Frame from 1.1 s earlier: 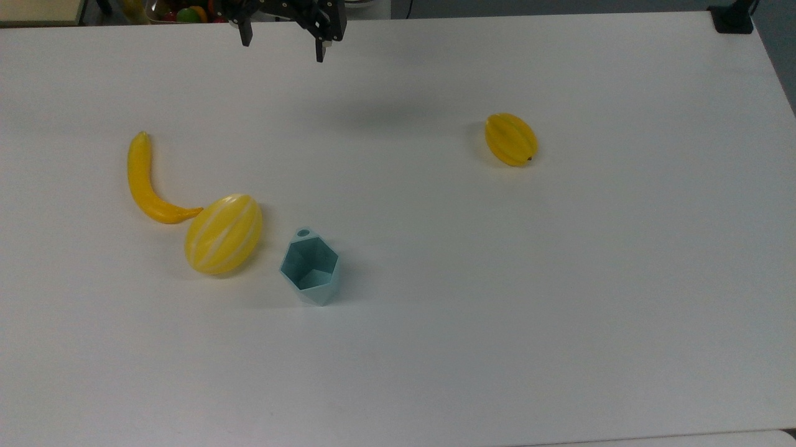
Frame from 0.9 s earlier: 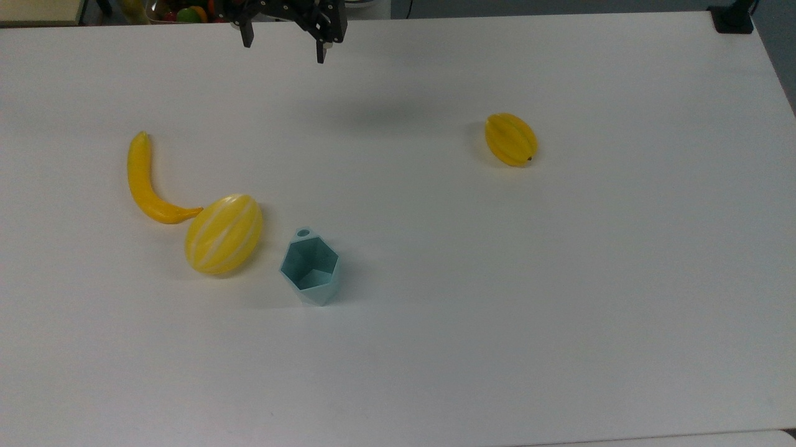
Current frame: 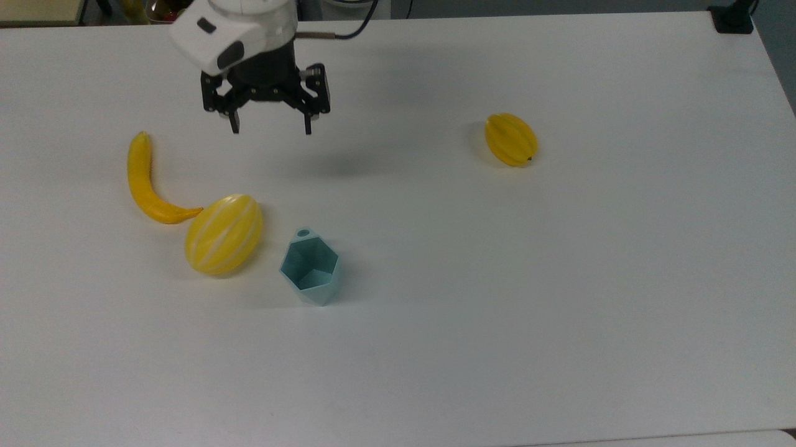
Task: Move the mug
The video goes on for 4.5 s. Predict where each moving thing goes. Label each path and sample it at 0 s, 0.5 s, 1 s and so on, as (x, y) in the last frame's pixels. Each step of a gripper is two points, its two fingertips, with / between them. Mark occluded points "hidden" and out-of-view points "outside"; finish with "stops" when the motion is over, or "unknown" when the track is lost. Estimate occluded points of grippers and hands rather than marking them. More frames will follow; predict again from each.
teal hexagonal mug: (311, 267) (311, 267) (311, 267) (311, 267) (311, 269) (308, 215) (314, 164) (322, 154) (327, 159) (328, 160)
gripper: (239, 126)/(304, 127) (254, 208)/(313, 207) (275, 237)/(324, 233) (297, 243)/(320, 241) (301, 245)/(315, 243) (298, 201)/(313, 201) (310, 123)/(324, 124) (319, 137)/(335, 137) (306, 124)/(350, 127) (275, 49)/(337, 57)

